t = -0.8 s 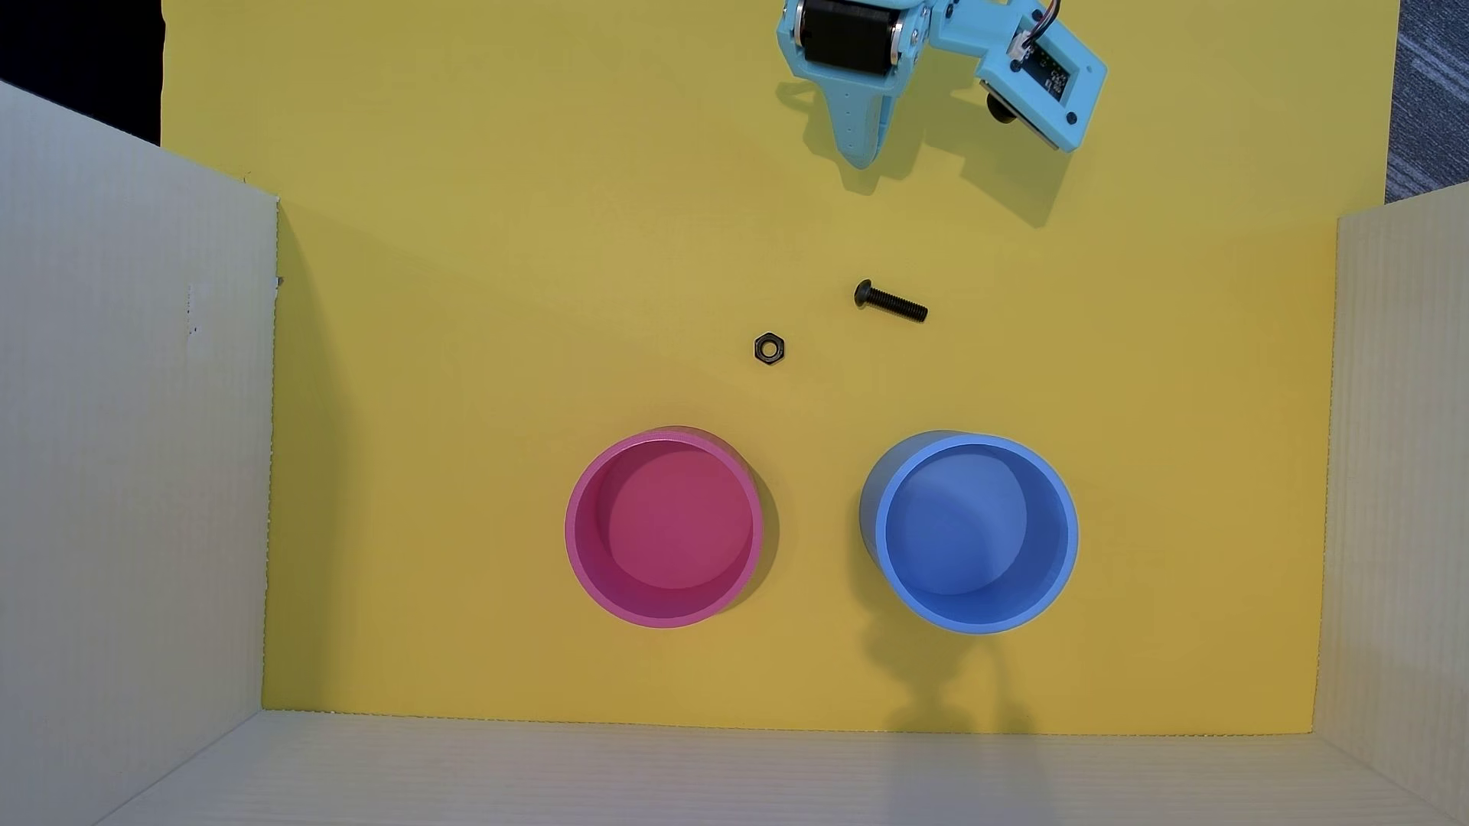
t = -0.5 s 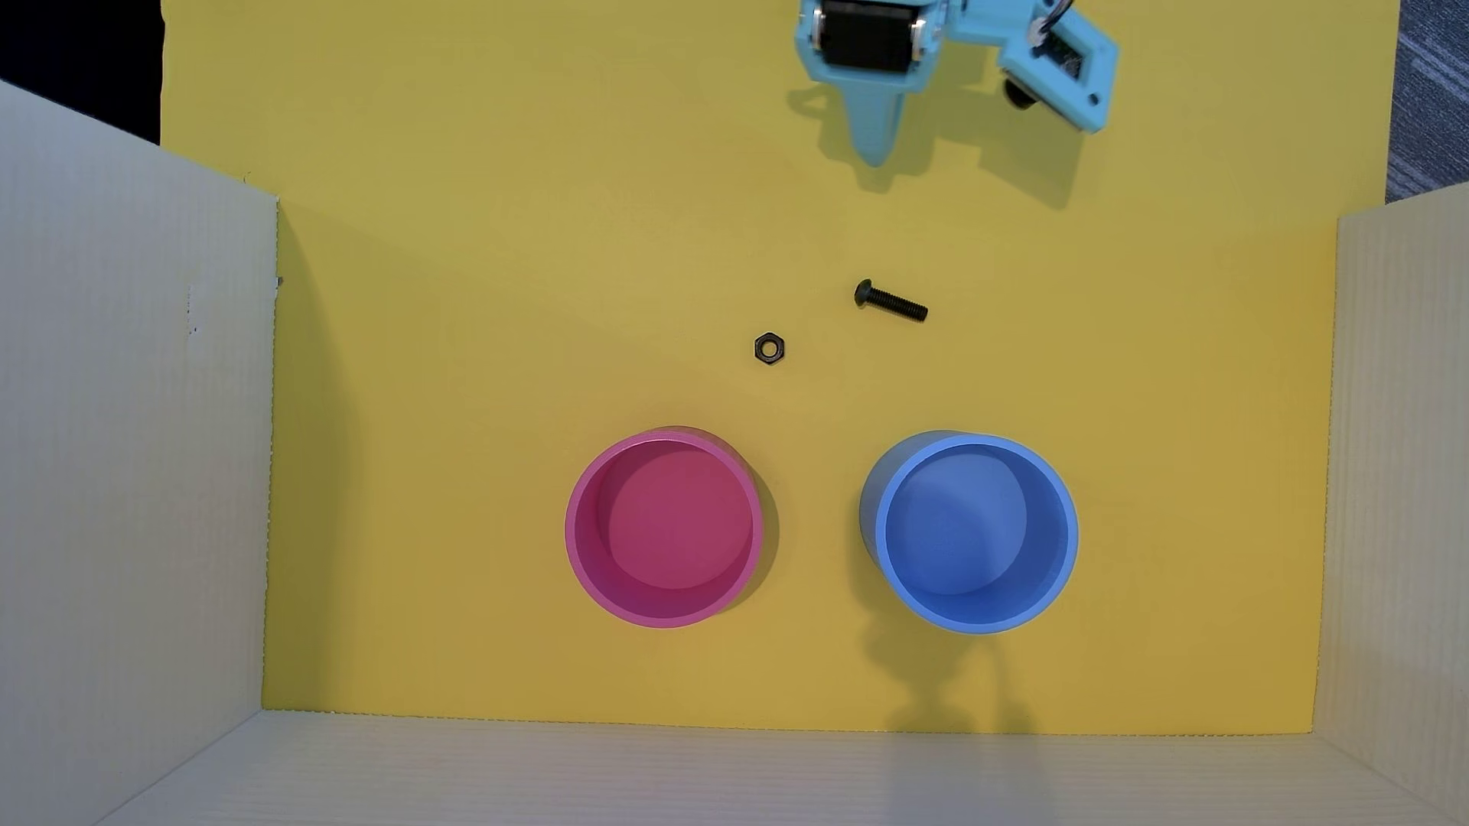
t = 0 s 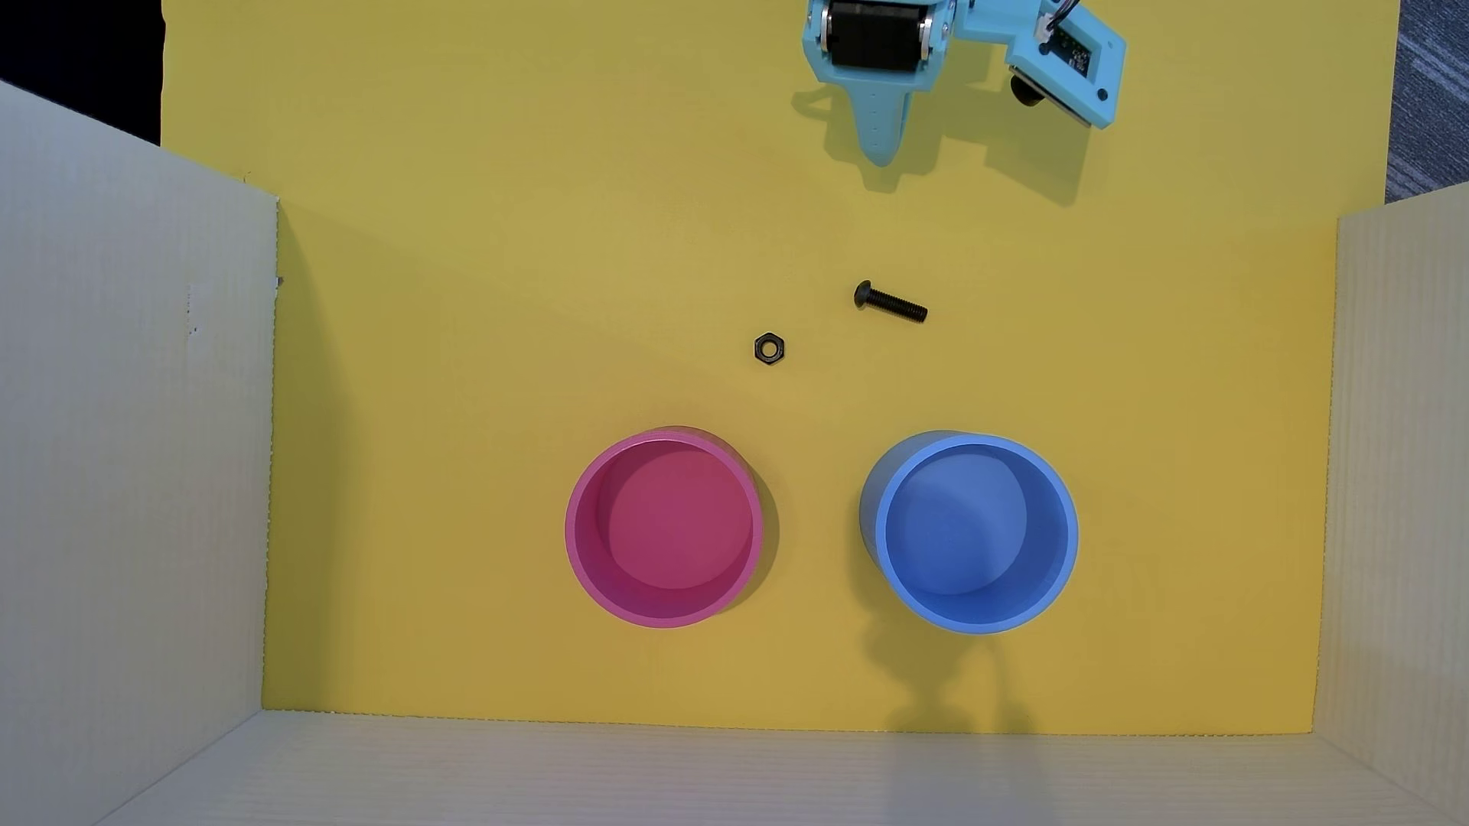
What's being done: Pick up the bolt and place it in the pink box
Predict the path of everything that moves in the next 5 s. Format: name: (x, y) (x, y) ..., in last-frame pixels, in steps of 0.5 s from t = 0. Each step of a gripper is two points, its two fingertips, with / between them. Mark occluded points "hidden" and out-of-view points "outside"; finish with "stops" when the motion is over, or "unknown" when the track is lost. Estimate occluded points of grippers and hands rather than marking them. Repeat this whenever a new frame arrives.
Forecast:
black bolt: (891, 301) (891, 301) (890, 308) (889, 315) (888, 319) hidden hidden hidden (861, 326) (808, 390) hidden
gripper: (870, 146)/(870, 147) (916, 186)/(916, 187) (894, 232)/(894, 233) (888, 256)/(882, 296) (891, 229)/(886, 270) (899, 257)/(896, 298) (903, 276)/(900, 316) (898, 283)/(898, 289) (904, 295)/(904, 301) (812, 356)/(810, 362) (762, 407)/(759, 413)

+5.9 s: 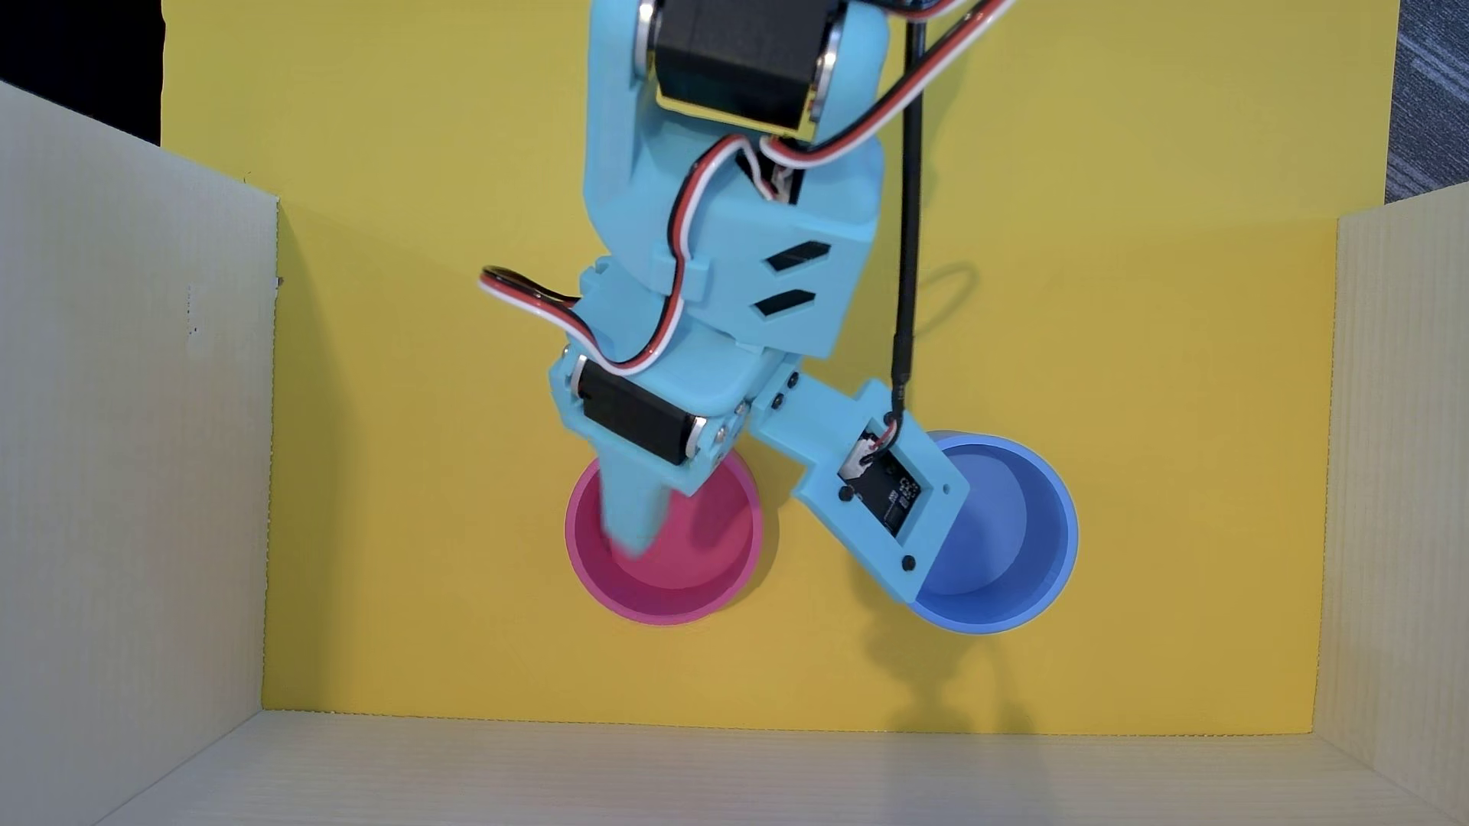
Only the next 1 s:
black bolt: hidden (659, 551) (634, 516)
gripper: (693, 469)/(671, 509) (729, 358)/(728, 360) (846, 271)/(846, 272)

